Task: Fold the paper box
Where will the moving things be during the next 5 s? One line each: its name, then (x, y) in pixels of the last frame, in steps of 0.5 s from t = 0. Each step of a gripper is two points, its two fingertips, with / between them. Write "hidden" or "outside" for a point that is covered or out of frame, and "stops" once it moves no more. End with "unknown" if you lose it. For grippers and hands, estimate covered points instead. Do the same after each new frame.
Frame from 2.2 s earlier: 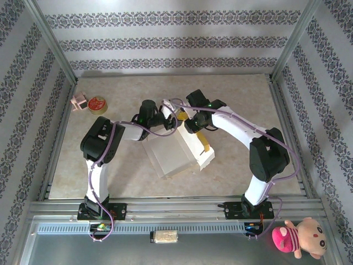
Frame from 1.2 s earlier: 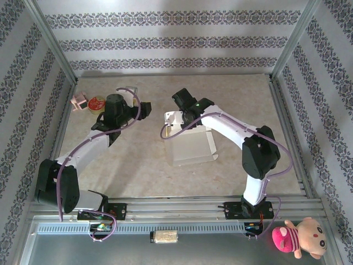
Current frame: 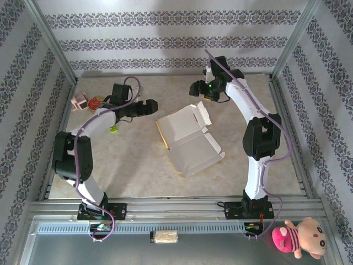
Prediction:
robot's left gripper: (145, 110)/(157, 108) (155, 110)/(167, 114) (161, 116)/(170, 117) (169, 118)/(174, 119) (172, 122)/(175, 123) (174, 124)/(176, 125) (174, 120)/(176, 123) stops
robot's right gripper: (192, 94)/(204, 98) (192, 140)/(197, 140) (191, 143)/(194, 143) (190, 141)/(193, 141) (190, 139)/(193, 140) (189, 131)/(195, 132) (198, 103)/(208, 108) (193, 105)/(202, 110) (194, 106)/(202, 110) (195, 108)/(197, 110) (199, 108)/(207, 113)

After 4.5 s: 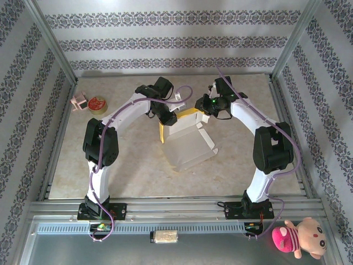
robot's right gripper: (195, 108)/(197, 110) (197, 107)/(205, 113) (204, 131)/(211, 135) (198, 123)/(205, 126) (197, 121)/(201, 122) (193, 123)/(197, 125) (204, 119)/(214, 121) (205, 107)/(215, 107) (204, 117)/(209, 117) (201, 122)/(203, 123) (195, 126)/(199, 127)

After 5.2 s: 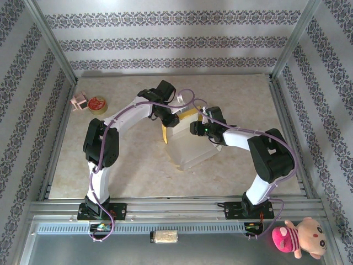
robot's right gripper: (191, 127)/(198, 128) (197, 122)/(206, 122) (218, 106)/(231, 101) (223, 112)/(230, 105) (209, 115)/(213, 107) (204, 120)/(208, 112) (200, 121)/(203, 114) (196, 117)/(200, 112) (194, 118)/(200, 115) (194, 117)/(198, 116) (196, 117)/(198, 116)

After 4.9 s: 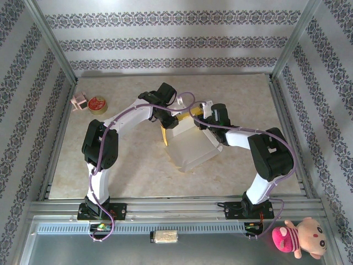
yellow and white paper box: (190, 139) (190, 139) (190, 139) (190, 140) (191, 140) (191, 139) (191, 137) (199, 139) (206, 140) (201, 141) (203, 148)
robot's left gripper: (174, 123)/(175, 125) (174, 123)/(176, 125) (174, 123)/(176, 125) (175, 123)/(177, 126) (176, 123)/(178, 126) (176, 122)/(179, 126) (169, 114)/(178, 123) (130, 92)/(144, 93) (130, 101)/(144, 102) (130, 103)/(143, 103) (124, 113)/(138, 117)
robot's right gripper: (194, 117)/(198, 116) (196, 116)/(199, 116) (197, 118)/(199, 118) (201, 129)/(201, 129) (199, 128)/(204, 127) (200, 121)/(201, 120) (201, 120)/(202, 119) (199, 91)/(199, 91) (192, 127)/(192, 127) (182, 136)/(182, 135) (181, 140)/(175, 133)

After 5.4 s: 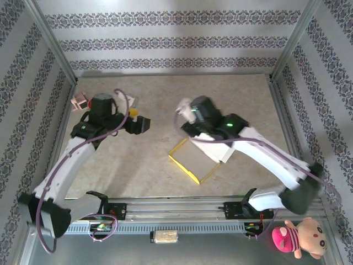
yellow and white paper box: (203, 148) (202, 148) (200, 147) (196, 144) (191, 137) (187, 133) (185, 129) (183, 120) (181, 114) (179, 112) (177, 110)
robot's left gripper: (138, 114)/(151, 121) (173, 115)/(180, 127) (169, 116)/(176, 130) (171, 108)/(180, 121) (166, 110)/(173, 125) (157, 111)/(163, 127) (155, 107)/(161, 121) (161, 111)/(162, 111) (158, 94)/(159, 94) (158, 101)/(159, 101) (159, 105)/(159, 105)
robot's right gripper: (185, 124)/(196, 111) (220, 144)/(240, 149) (224, 145)/(233, 147) (226, 141)/(226, 141) (215, 122)/(216, 122) (210, 119)/(210, 119) (209, 119)/(209, 119) (209, 117)/(209, 117) (201, 98)/(201, 98) (197, 102)/(197, 102) (196, 106)/(196, 106)

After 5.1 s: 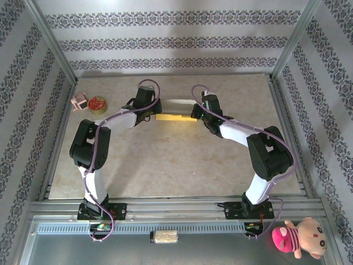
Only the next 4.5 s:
yellow and white paper box: (176, 110) (176, 115) (175, 119) (172, 120) (170, 120) stops
robot's left gripper: (159, 106)/(159, 106) (156, 114)/(161, 113) (153, 122)/(162, 120) (148, 116)/(159, 114) (142, 109)/(151, 102) (144, 118)/(152, 114) (146, 121)/(151, 118) (146, 121)/(151, 118) stops
robot's right gripper: (196, 107)/(196, 107) (195, 111)/(195, 111) (193, 113)/(194, 113) (193, 114)/(193, 114) (191, 117)/(191, 117) (189, 119)/(190, 119) (186, 130)/(193, 128) (185, 125)/(196, 120) (183, 101)/(192, 103) (185, 120)/(189, 122)

